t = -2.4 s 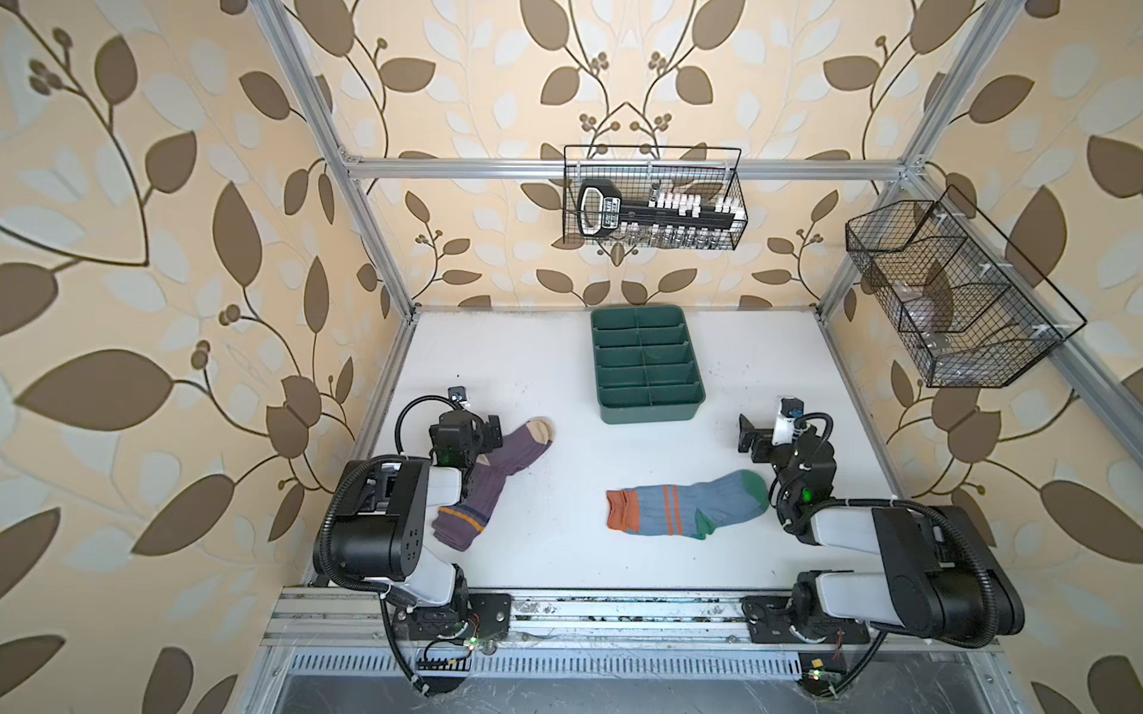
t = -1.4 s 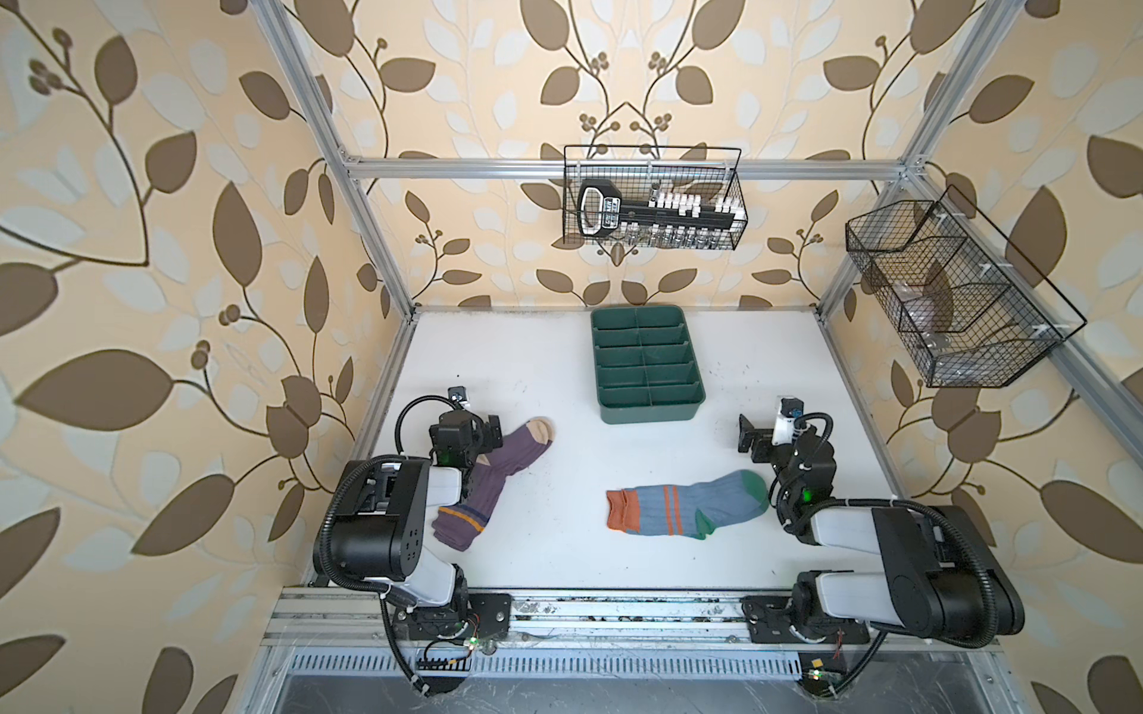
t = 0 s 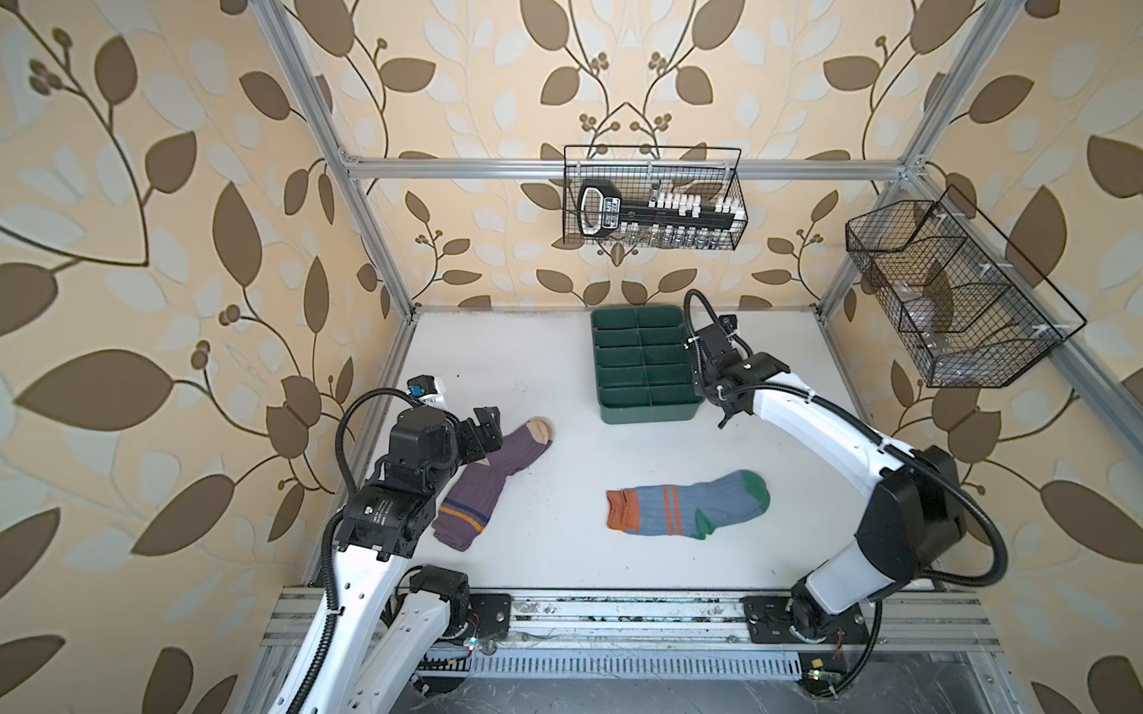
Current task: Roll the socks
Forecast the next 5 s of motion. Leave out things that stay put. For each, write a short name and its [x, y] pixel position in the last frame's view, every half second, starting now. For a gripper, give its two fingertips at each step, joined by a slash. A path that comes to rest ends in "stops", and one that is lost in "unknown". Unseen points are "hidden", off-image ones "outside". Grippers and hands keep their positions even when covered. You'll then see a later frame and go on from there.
green divided organizer tray: [646, 362] [646, 362] [646, 362] [644, 362] [626, 362] [593, 358] [555, 357] [539, 355] stops
robot's left gripper: [450, 426]/[496, 411] [444, 429]/[492, 415] [448, 430]/[497, 417] [450, 431]/[498, 418] [452, 432]/[500, 419] [452, 432]/[500, 419] [453, 433]/[501, 420] [453, 433]/[501, 420] [474, 432]/[520, 425] [497, 437]/[541, 435] [497, 439]/[541, 436]
robot's right gripper: [713, 373]/[763, 373] [684, 378]/[733, 369] [695, 362]/[729, 369] [679, 379]/[699, 381] [671, 375]/[678, 374] [637, 370]/[643, 370] [602, 369]/[608, 369] [574, 366]/[590, 364] [666, 382]/[704, 388] [706, 452]/[742, 470] [706, 466]/[742, 489]

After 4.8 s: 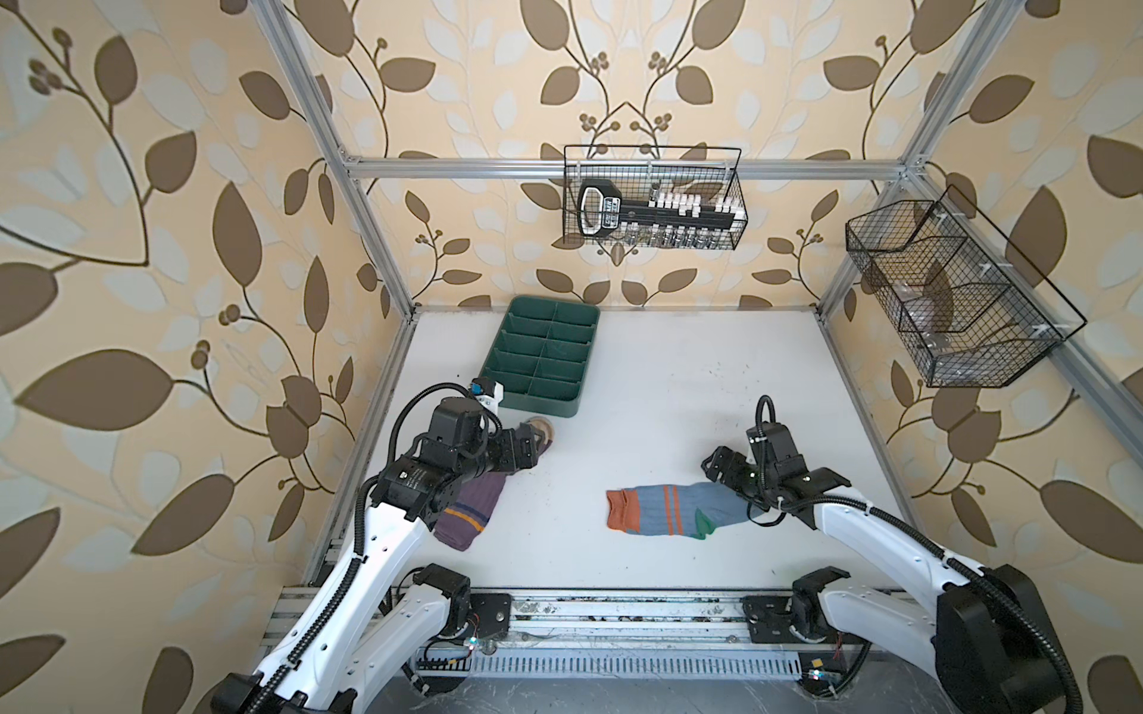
blue sock with orange cuff: [689, 507] [681, 495] [638, 468] [638, 468] [638, 468] [638, 468] [638, 466] [638, 462] [638, 461] [636, 454] [636, 450]
robot's left gripper: [498, 438]/[542, 435] [492, 439]/[537, 436] [492, 439]/[537, 436] [520, 437]/[563, 445] [610, 503]/[627, 558] [631, 518]/[641, 563] [633, 510]/[644, 539] [642, 526]/[646, 534] [636, 514]/[652, 550] [626, 498]/[639, 522] [633, 505]/[639, 514]
robot's right gripper: [704, 465]/[739, 486] [693, 445]/[728, 464] [580, 427]/[616, 416] [643, 387]/[683, 369] [755, 412]/[780, 442] [748, 407]/[771, 434] [750, 406]/[772, 433] [745, 407]/[767, 433] stops

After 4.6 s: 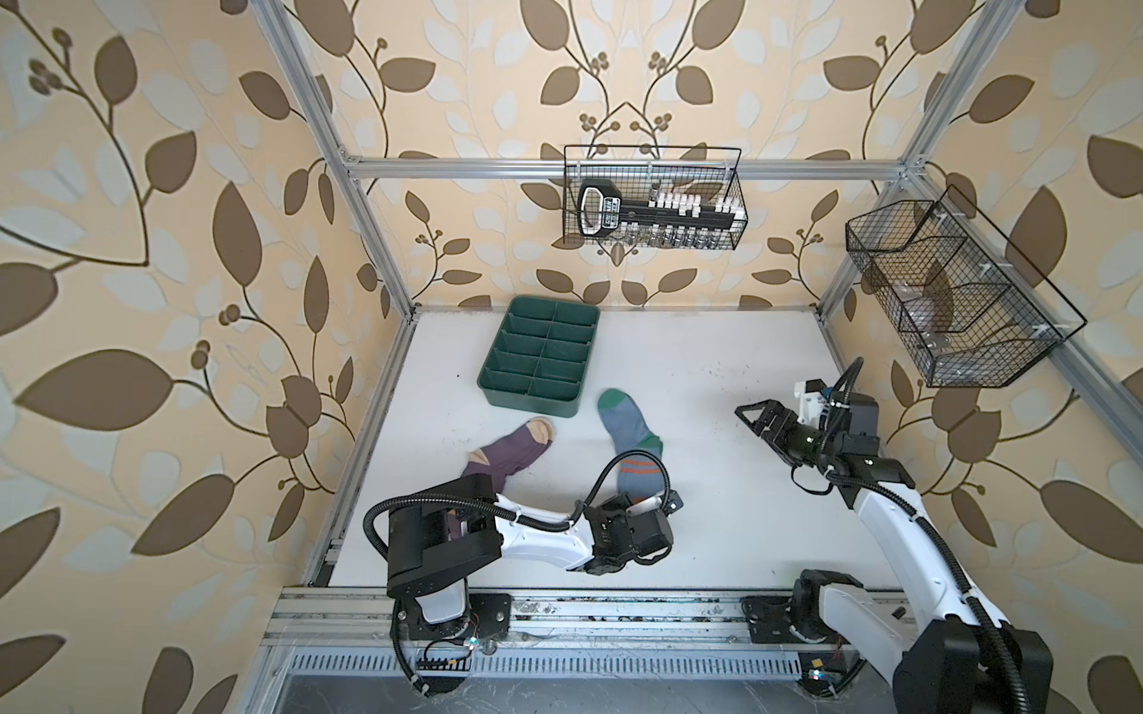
robot's left gripper: [626, 498]/[637, 519] [634, 506]/[638, 511] [638, 515]/[639, 516] [628, 501]/[628, 501] [628, 501]/[628, 501] [628, 501]/[628, 501] [627, 497]/[628, 498] [609, 481]/[624, 497] [547, 424]/[581, 449] [530, 423]/[564, 455] [567, 446]/[580, 493]
robot's right gripper: [738, 410]/[762, 433] [737, 410]/[762, 433] [726, 418]/[757, 429] [700, 453]/[724, 441] [660, 535]/[669, 492] [645, 529]/[653, 490] [638, 505]/[643, 486] [632, 494]/[633, 492] [634, 506]/[634, 504] [652, 519]/[652, 517] [635, 505]/[635, 503]

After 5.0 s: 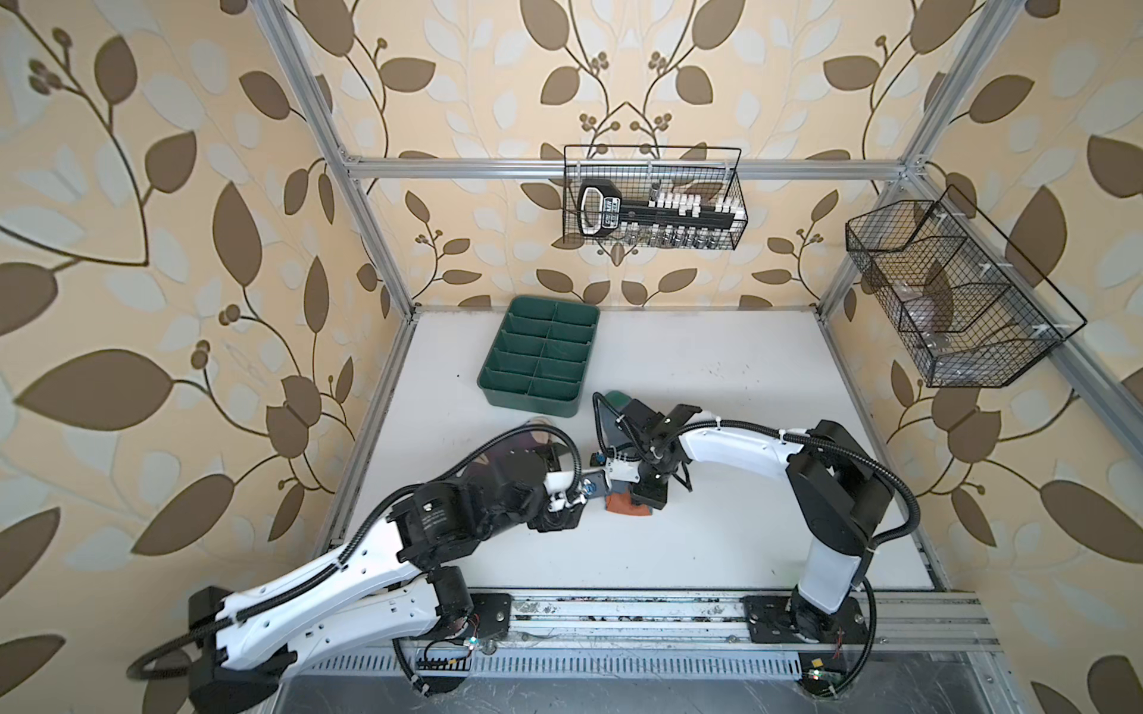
robot's left gripper: [573, 451]/[584, 498] [613, 477]/[614, 518] [618, 490]/[618, 522] [624, 489]/[625, 502] [622, 497]/[622, 499] [623, 504]/[623, 506] [624, 507]/[624, 508] [625, 508]/[625, 509] [626, 508]/[626, 509] [614, 478]/[624, 497] [517, 410]/[552, 440]
robot's right gripper: [635, 503]/[635, 502] [636, 495]/[636, 494] [637, 493]/[637, 492] [637, 491]/[637, 489] [646, 451]/[651, 440] [729, 389]/[750, 380] [670, 537]/[668, 512] [649, 518]/[646, 497] [641, 507]/[641, 502] [646, 517]/[646, 515] [650, 533]/[649, 531]

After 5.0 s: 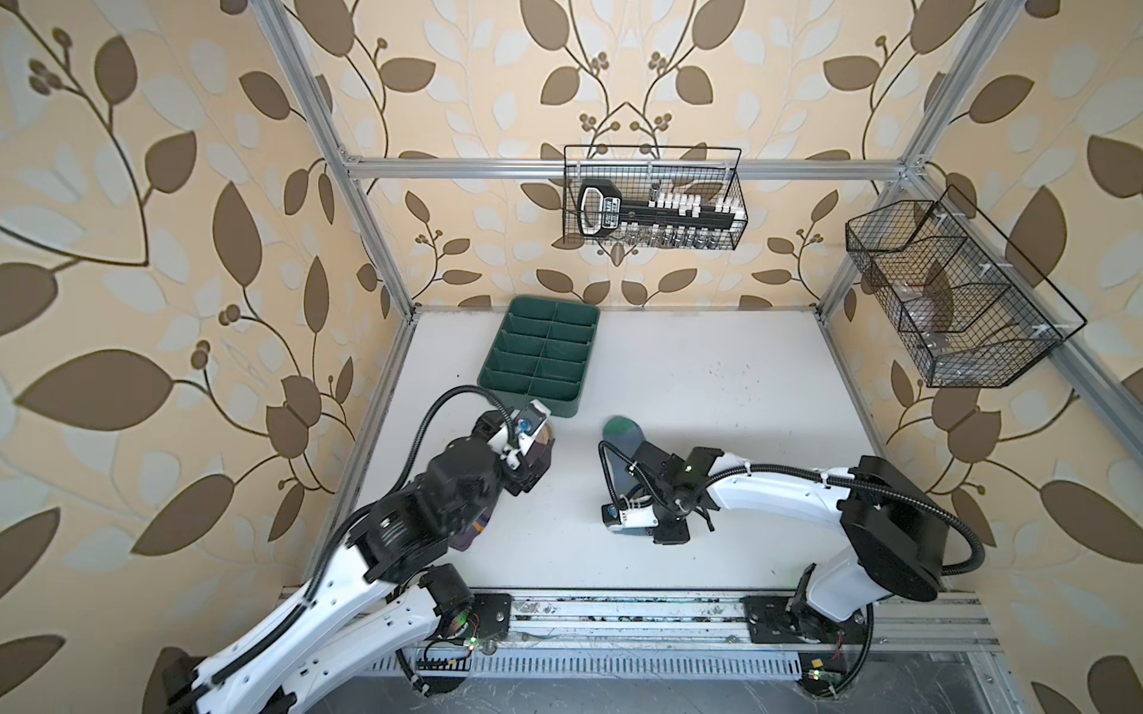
robot's left gripper: [517, 410]/[552, 440] [586, 459]/[591, 510] [622, 516]/[613, 552] [633, 518]/[629, 536] [630, 514]/[630, 517] [628, 523]/[628, 526] [634, 522]/[635, 525] [634, 521]/[635, 524] [634, 522]/[635, 524] [631, 517]/[635, 527] [603, 465]/[616, 490]
robot's right gripper: [650, 533]/[649, 531] [653, 532]/[653, 531] [652, 534]/[652, 532] [652, 534]/[652, 532] [653, 525]/[652, 517] [710, 387]/[718, 380] [712, 418]/[727, 405] [659, 555]/[656, 534] [650, 526]/[650, 507] [648, 520]/[648, 517] [652, 545]/[652, 542]

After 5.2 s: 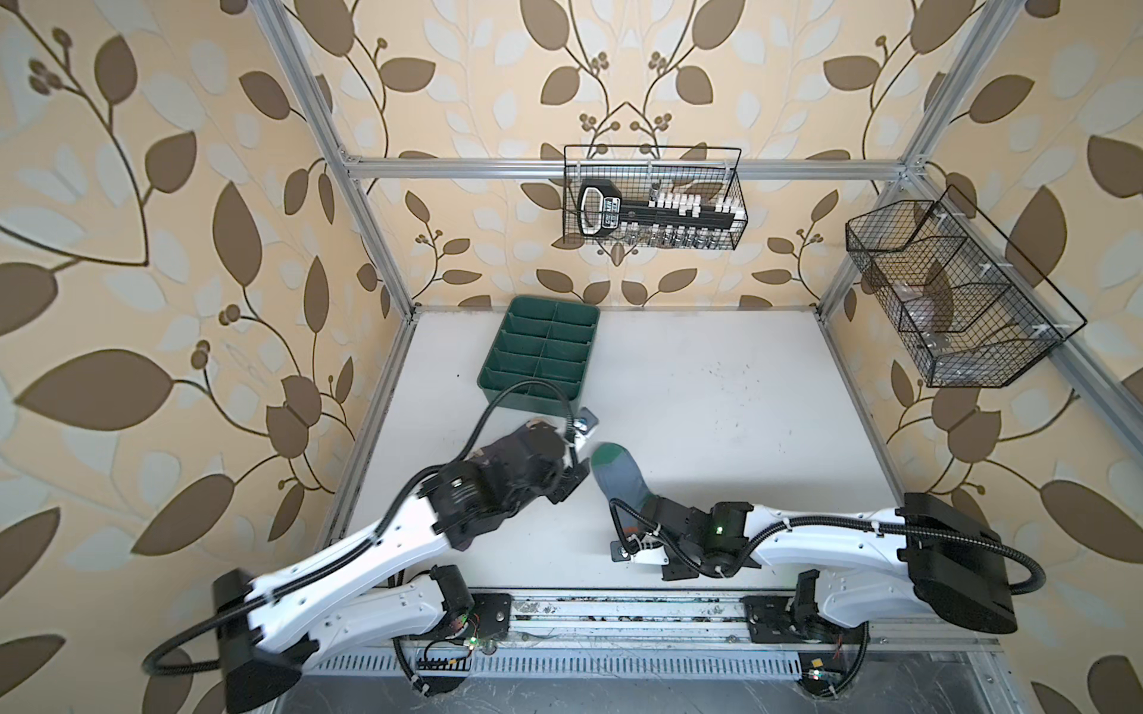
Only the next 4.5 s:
robot's left gripper: [560, 433]/[585, 459] [533, 451]/[559, 500] [610, 515]/[614, 564] [628, 523]/[631, 557] [633, 538]/[633, 543] [637, 541]/[637, 544] [635, 542]/[635, 543] [636, 533]/[637, 535] stops
robot's right gripper: [653, 552]/[652, 549] [644, 547]/[644, 545] [644, 542]/[644, 540] [644, 542]/[644, 540] [646, 539]/[646, 536] [660, 483]/[664, 465] [727, 412]/[750, 398] [678, 538]/[681, 509] [661, 548]/[656, 522] [647, 531]/[647, 527]

